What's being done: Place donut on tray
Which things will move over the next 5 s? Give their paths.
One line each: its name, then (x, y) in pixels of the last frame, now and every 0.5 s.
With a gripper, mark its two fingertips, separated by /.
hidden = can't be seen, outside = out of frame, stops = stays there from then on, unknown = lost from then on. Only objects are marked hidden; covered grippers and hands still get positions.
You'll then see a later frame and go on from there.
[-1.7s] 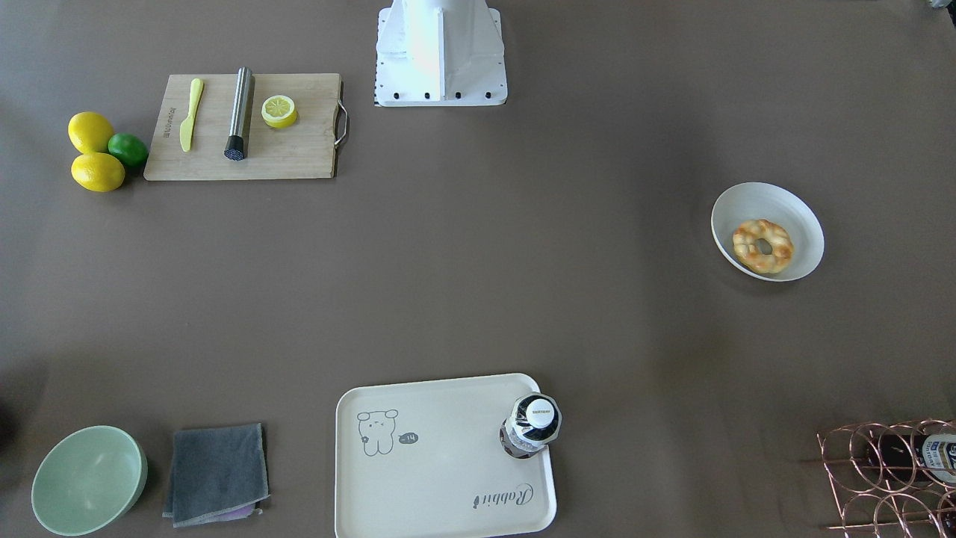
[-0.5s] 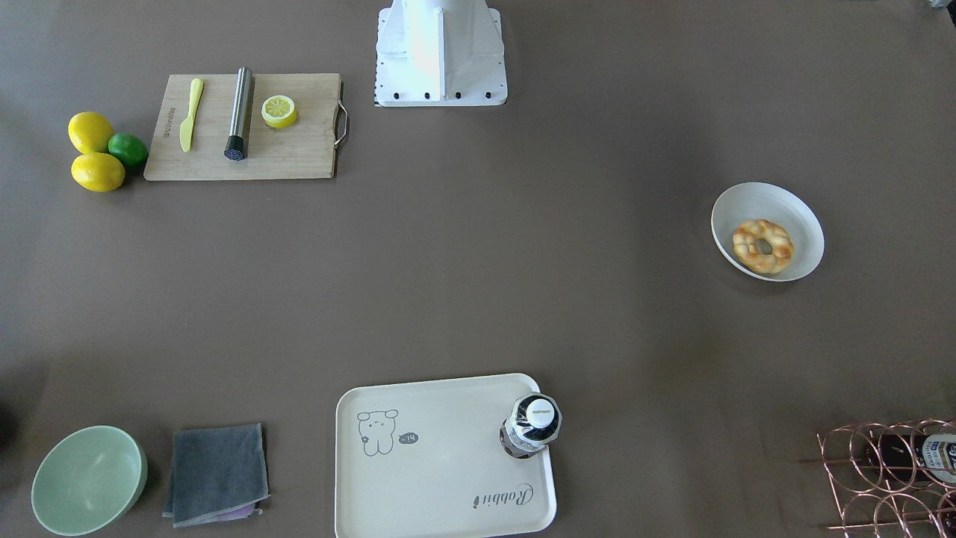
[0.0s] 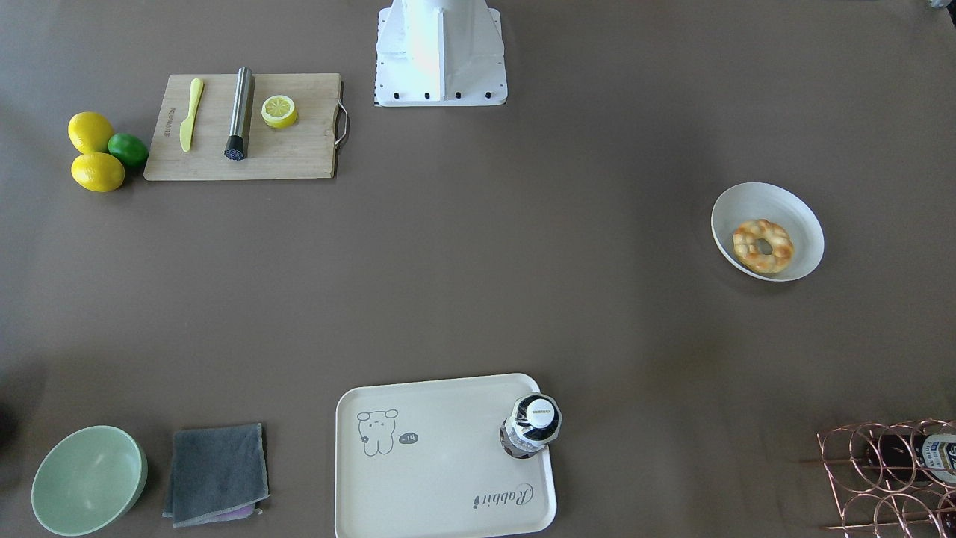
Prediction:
robot's left gripper: outside outside outside outside outside outside outside outside (902, 221)/(854, 216) (881, 215)/(835, 208) (864, 223)/(819, 218)

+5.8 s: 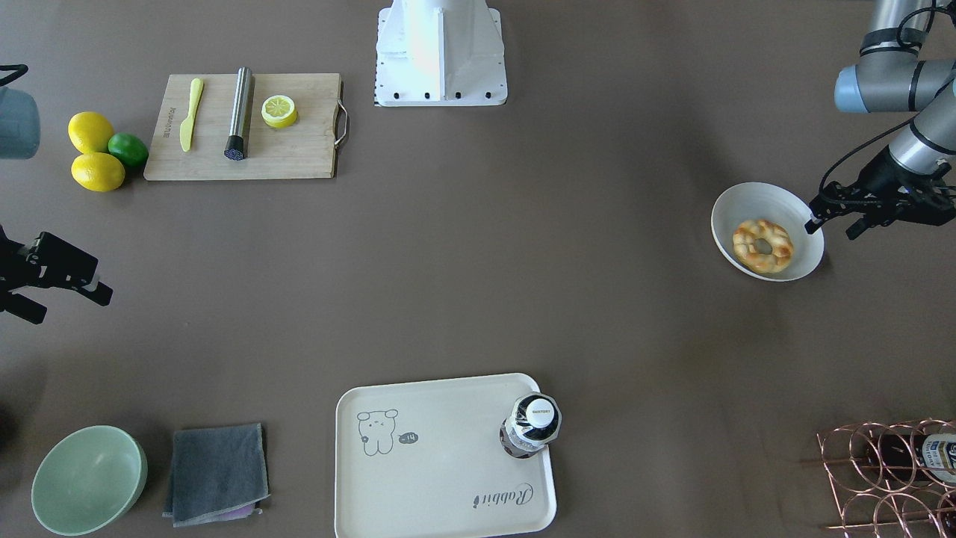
white bowl: (766, 232) (748, 228) (729, 225) (707, 221) (628, 218) (548, 214) (484, 210) (449, 204) (413, 198) (401, 196) (399, 196)
golden twisted donut: (763, 245) (744, 243) (724, 240) (701, 238) (623, 237) (545, 236) (484, 234) (450, 228) (416, 222) (403, 219) (401, 218)
robot's left gripper: (844, 239)/(806, 233) (819, 240)/(792, 236) (789, 238)/(786, 237) (761, 224)/(759, 223) (694, 212)/(692, 212) (594, 207)/(592, 207) (533, 200)/(530, 200) (500, 197)/(498, 197) (474, 188)/(471, 188) (467, 186)/(464, 186) (464, 185)/(462, 185)
robot's right gripper: (108, 299)/(47, 316) (124, 312)/(62, 329) (140, 309)/(80, 325) (170, 296)/(112, 315) (216, 269)/(161, 286) (270, 234)/(220, 250) (317, 204)/(268, 221) (341, 191)/(294, 207) (346, 188)/(299, 204) (345, 189)/(313, 200) (335, 193)/(330, 194)

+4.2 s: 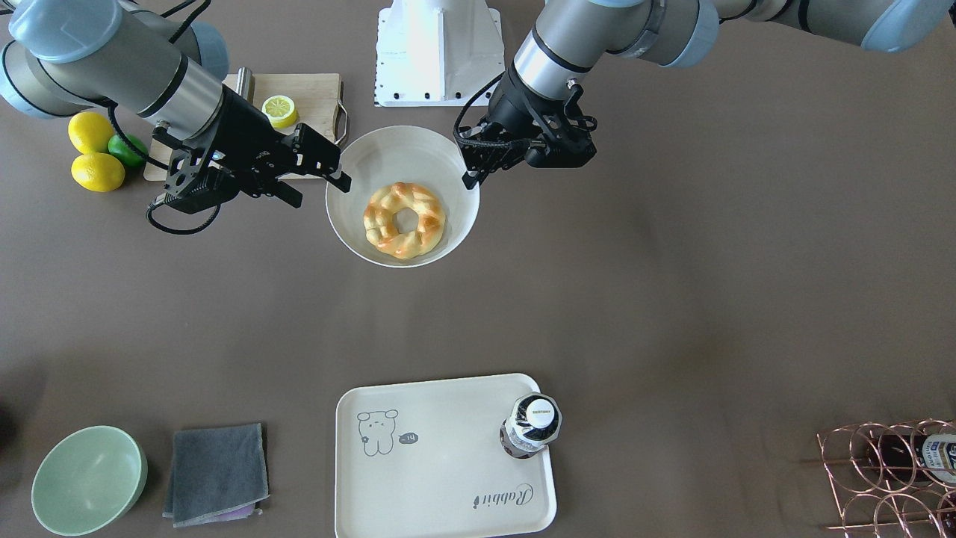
white bowl: (402, 196) (400, 196) (399, 195) (397, 190) (392, 192) (383, 202) (371, 221) (355, 252) (340, 284) (357, 346) (375, 410)
golden twisted donut: (405, 220) (402, 219) (400, 218) (399, 212) (395, 214) (383, 224) (368, 243) (351, 274) (335, 305) (351, 368) (367, 432)
robot's left gripper: (470, 186)/(467, 186) (466, 185)/(463, 186) (464, 184)/(461, 184) (464, 184)/(461, 184) (477, 186)/(448, 185) (487, 179)/(435, 178) (485, 174)/(433, 172) (490, 176)/(439, 175) (538, 178)/(489, 178) (672, 198)/(624, 197) (811, 210)/(759, 205)
robot's right gripper: (348, 188)/(302, 203) (344, 188)/(315, 198) (335, 193)/(330, 195) (331, 192)/(329, 193) (326, 192)/(323, 193) (317, 204)/(315, 205) (313, 213)/(311, 214) (296, 236)/(294, 236) (274, 272)/(272, 272) (275, 321)/(273, 320) (310, 387)/(307, 386)

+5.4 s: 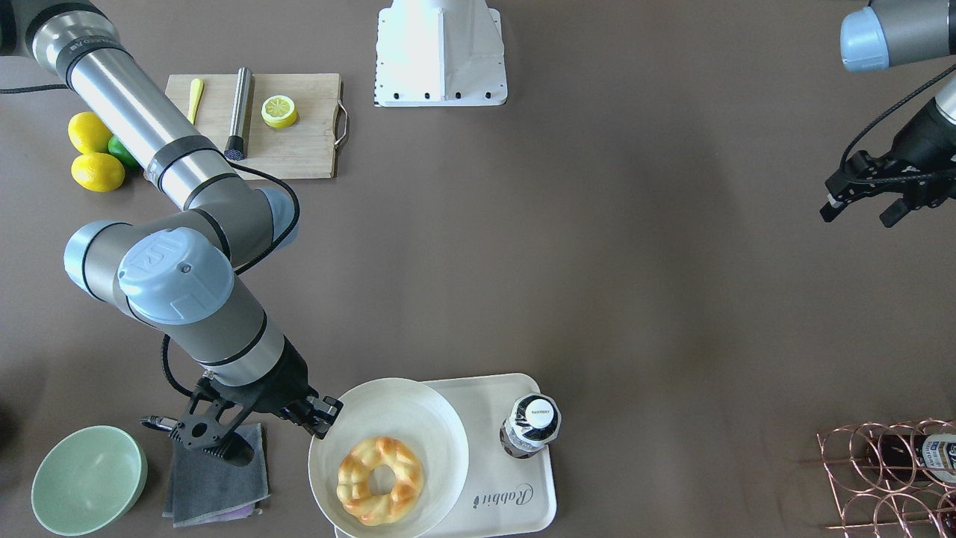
white bowl: (388, 457) (399, 457) (411, 456) stops
golden twisted donut: (379, 480) (388, 476) (397, 472) stops
robot's left gripper: (880, 227)/(823, 221) (928, 236)/(869, 230) outside/(905, 227) outside outside outside outside outside outside outside outside
robot's right gripper: (322, 431)/(320, 430) (347, 436)/(345, 435) (359, 436)/(353, 434) (347, 437)/(294, 426) (209, 386)/(145, 381) (19, 281)/outside outside outside outside stops

